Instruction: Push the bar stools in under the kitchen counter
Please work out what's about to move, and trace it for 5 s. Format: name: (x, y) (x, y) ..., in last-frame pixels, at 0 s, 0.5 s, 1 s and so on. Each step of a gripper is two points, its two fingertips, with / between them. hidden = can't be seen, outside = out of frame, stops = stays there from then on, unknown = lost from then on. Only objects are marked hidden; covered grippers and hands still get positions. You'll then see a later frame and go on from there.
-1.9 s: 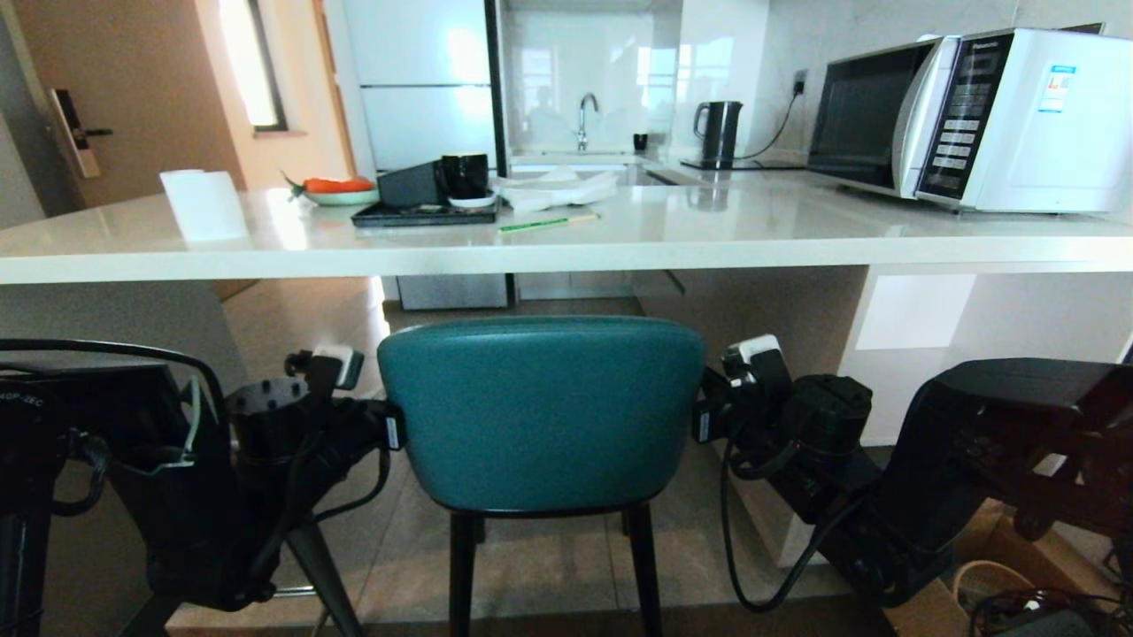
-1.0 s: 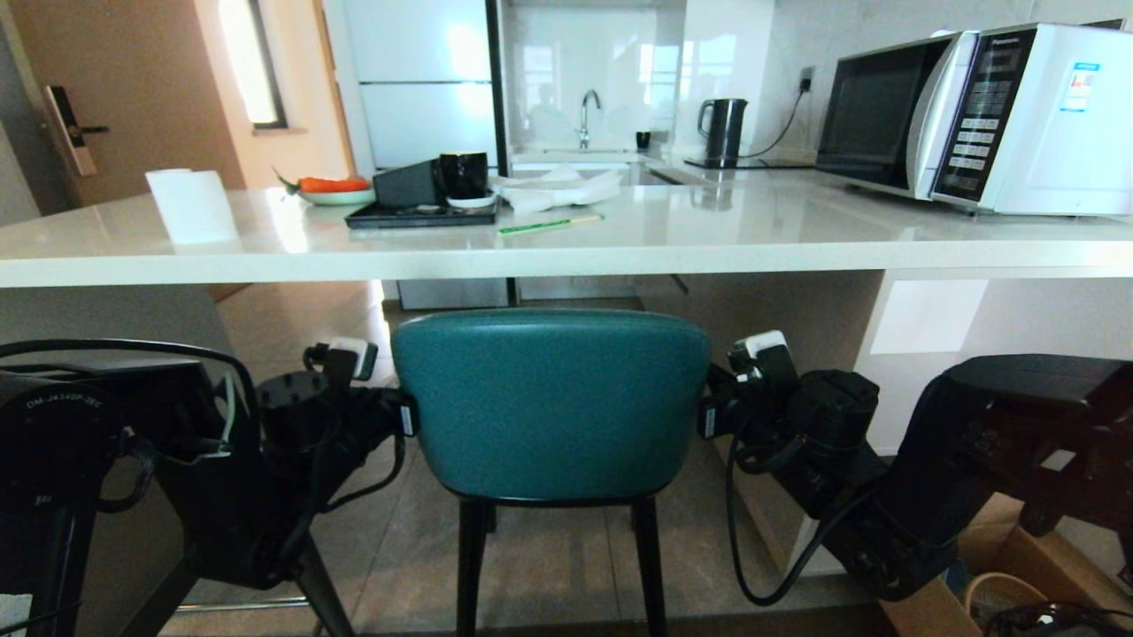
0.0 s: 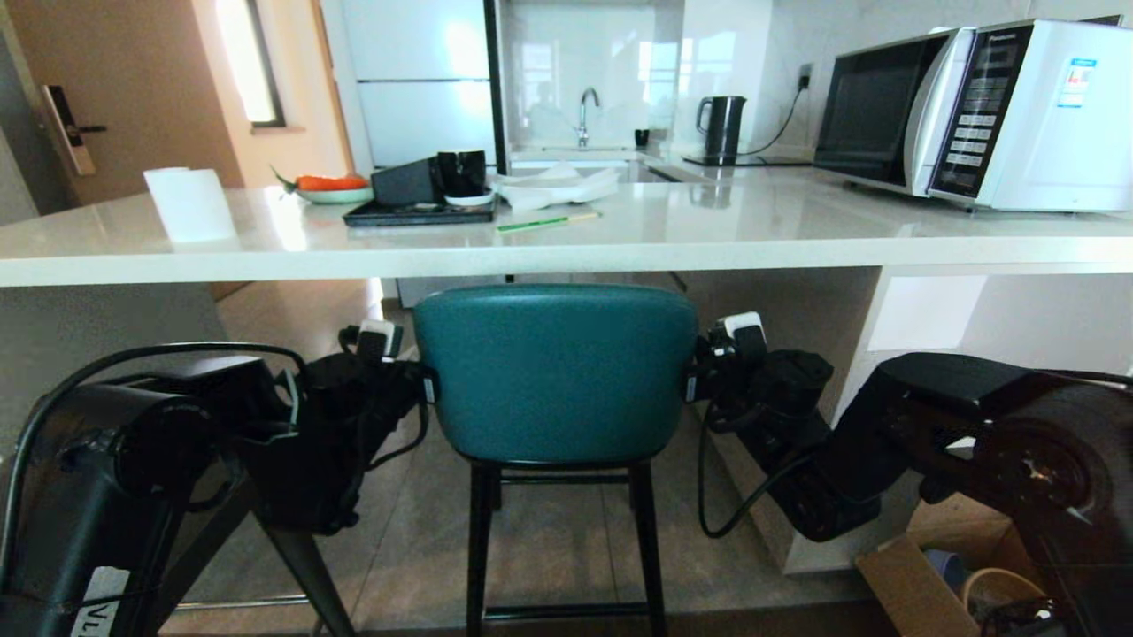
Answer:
teal bar stool: (558, 444) (558, 431) (575, 423) (582, 428) stops
left gripper: (444, 354)/(448, 363) (452, 341)/(456, 349) (473, 336)/(476, 345) (475, 351)/(479, 360) (462, 357)/(466, 365) (461, 351)/(465, 360) (482, 336)/(485, 345) (448, 333)/(451, 340) (393, 363)/(398, 370) (283, 357)/(291, 367) (184, 363)/(195, 375)
right gripper: (676, 336)/(674, 345) (670, 322)/(668, 330) (680, 313)/(678, 322) (689, 322)/(687, 331) (699, 321)/(697, 329) (705, 315)/(703, 324) (705, 311)/(703, 320) (710, 313)/(708, 322) (768, 336)/(765, 345) (939, 379)/(934, 390) (1083, 382)/(1076, 395)

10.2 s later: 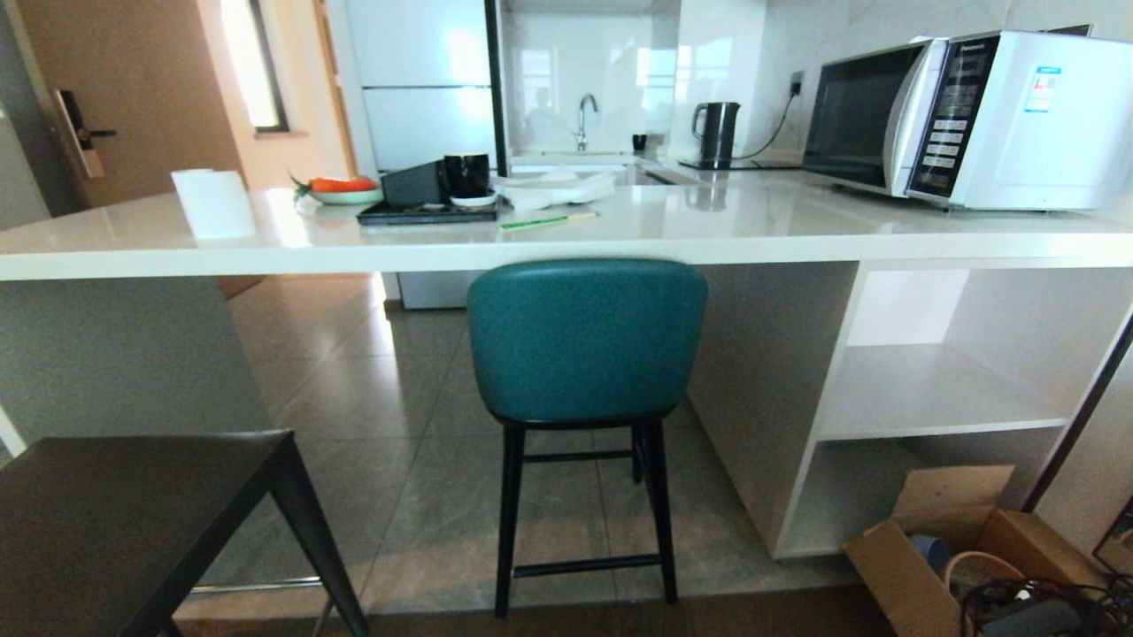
teal bar stool: (588, 414) (585, 398) (582, 384) (590, 384) (629, 384) (675, 384) (720, 382) (763, 381) (768, 373) (753, 357) (747, 349)
dark gray bar stool: (124, 580) (133, 565) (142, 552) (149, 553) (184, 556) (227, 559) (269, 563) (296, 560) (310, 550) (331, 528) (345, 517)

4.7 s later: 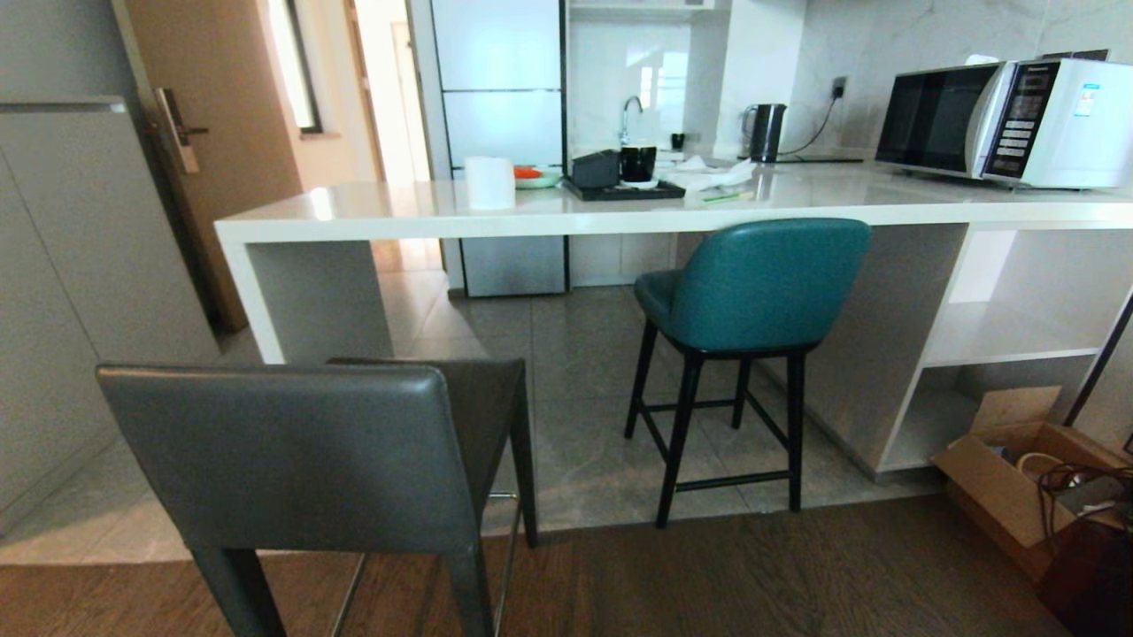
teal bar stool: (745, 350) (749, 349) (782, 348) (819, 347) (847, 347) stops
dark gray bar stool: (340, 518) (348, 517) (405, 517) (474, 517) (539, 517) (536, 517) (536, 517) (536, 517) (536, 517) (543, 510) (553, 502)
left gripper: outside outside outside outside outside outside (171, 458)/(181, 468) (300, 410)/(308, 420) (370, 397)/(376, 406) (399, 400)/(404, 409) (418, 404)/(423, 413)
right gripper: outside outside outside outside outside outside outside (813, 389)/(807, 400) (756, 393)/(752, 402) (705, 362)/(702, 371) (692, 335)/(689, 344)

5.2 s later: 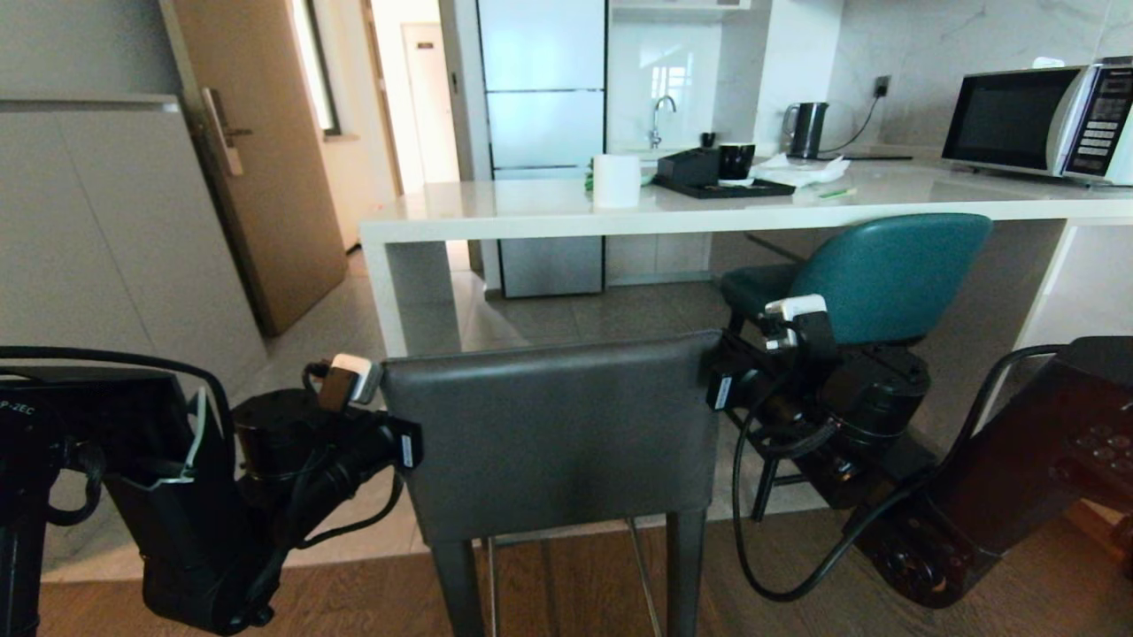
teal bar stool: (846, 343) (846, 343) (846, 343) (846, 343) (846, 343) (846, 343) (846, 343) (846, 343) (846, 343) (859, 351) (890, 377)
dark gray bar stool: (556, 501) (579, 500) (609, 490) (609, 490) (584, 495) (590, 491) (588, 489) stops
left gripper: (425, 405)/(430, 414) (446, 404)/(451, 413) (478, 398)/(483, 407) (447, 393)/(452, 402) (451, 398)/(457, 407) (468, 385)/(473, 394) (467, 381)/(472, 389) stops
right gripper: (692, 334)/(689, 343) (719, 411)/(715, 419) (736, 402)/(733, 410) (789, 345)/(786, 354) (728, 357)/(724, 366) (732, 372)/(729, 381) (727, 371)/(724, 380) (720, 367)/(716, 376) stops

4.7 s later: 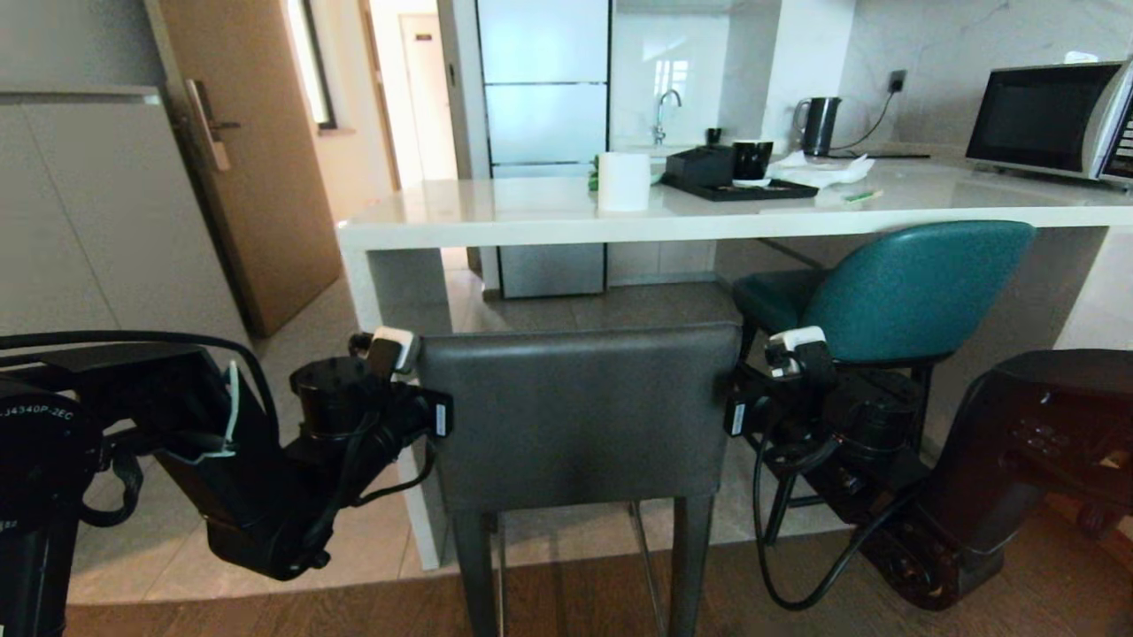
teal bar stool: (871, 359) (906, 392) (930, 423) (952, 453) (963, 467) stops
left gripper: (457, 379)/(462, 387) (460, 377)/(465, 386) (460, 377)/(465, 386) (459, 377)/(464, 386) (453, 380)/(459, 388) (443, 385)/(449, 393) (445, 382)/(451, 390) (446, 370)/(451, 379) (348, 371)/(354, 379) (244, 370)/(252, 381) (103, 372)/(115, 384)
right gripper: (713, 363)/(710, 372) (712, 361)/(708, 370) (711, 360)/(707, 369) (710, 360)/(707, 368) (721, 363)/(717, 372) (742, 371)/(738, 380) (757, 376)/(753, 385) (761, 377)/(757, 386) (780, 388)/(776, 398) (879, 411)/(873, 422) (1122, 379)/(1115, 393)

